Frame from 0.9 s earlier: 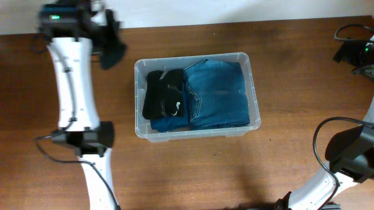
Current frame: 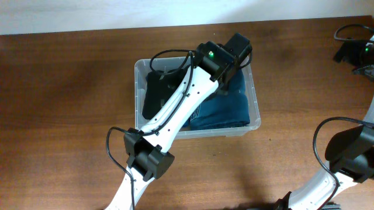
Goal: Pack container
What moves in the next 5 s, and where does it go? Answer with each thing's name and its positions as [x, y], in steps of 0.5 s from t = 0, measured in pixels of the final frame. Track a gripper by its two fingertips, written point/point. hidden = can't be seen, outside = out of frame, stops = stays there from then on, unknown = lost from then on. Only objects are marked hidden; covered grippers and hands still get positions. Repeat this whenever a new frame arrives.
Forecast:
left gripper: [207, 79]/[224, 89] [199, 74]/[234, 93] [176, 60]/[212, 80] [104, 39]/[147, 55] [49, 46]/[112, 44] [89, 101]/[128, 101] [91, 124]/[128, 123] [93, 134]/[128, 134] stops
right gripper: [335, 59]/[354, 72] [335, 59]/[354, 72] [335, 59]/[354, 72] [335, 59]/[354, 72] [335, 59]/[354, 72] [335, 59]/[354, 72] [335, 59]/[354, 72] [335, 59]/[354, 72] [335, 59]/[354, 72] [335, 59]/[354, 72] [304, 52]/[320, 57]

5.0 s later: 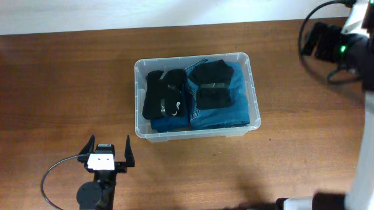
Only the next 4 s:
right gripper: [304, 52]/[320, 57] [287, 78]/[311, 78] [270, 104]/[302, 98] [255, 125]/[294, 115] [253, 127]/[290, 117] [251, 129]/[287, 119] stops

